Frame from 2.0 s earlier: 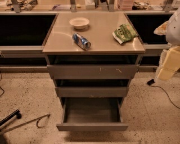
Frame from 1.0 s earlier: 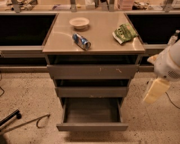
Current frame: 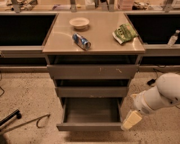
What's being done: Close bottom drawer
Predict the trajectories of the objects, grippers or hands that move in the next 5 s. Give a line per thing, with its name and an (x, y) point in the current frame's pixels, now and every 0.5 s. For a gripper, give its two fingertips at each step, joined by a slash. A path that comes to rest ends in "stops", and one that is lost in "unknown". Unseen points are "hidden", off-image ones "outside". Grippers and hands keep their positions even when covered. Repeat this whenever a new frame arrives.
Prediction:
robot gripper with yellow fingers: (123, 129)/(131, 96) (123, 131)/(130, 99) (120, 135)/(126, 106) (117, 140)/(121, 114) (115, 141)/(120, 117) (111, 143)/(114, 121) (104, 143)/(103, 126) (101, 143)/(99, 129) (99, 143)/(98, 127) (97, 143)/(96, 126) (96, 143)/(96, 125)

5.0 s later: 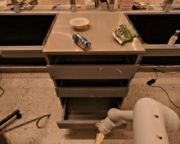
gray drawer: (92, 111) (92, 104) (92, 102) (92, 102) (92, 102) (92, 102) (92, 102) (92, 102) (92, 101) (92, 99) (92, 97)
robot gripper with yellow fingers: (96, 143)/(96, 125) (95, 140)/(95, 120) (94, 137)/(94, 117) (90, 126)/(90, 107) (89, 126)/(89, 106) (89, 130)/(90, 110) (90, 134)/(91, 114) (90, 137)/(90, 117) (91, 133)/(90, 115) (90, 128)/(90, 111) (89, 122)/(90, 109)

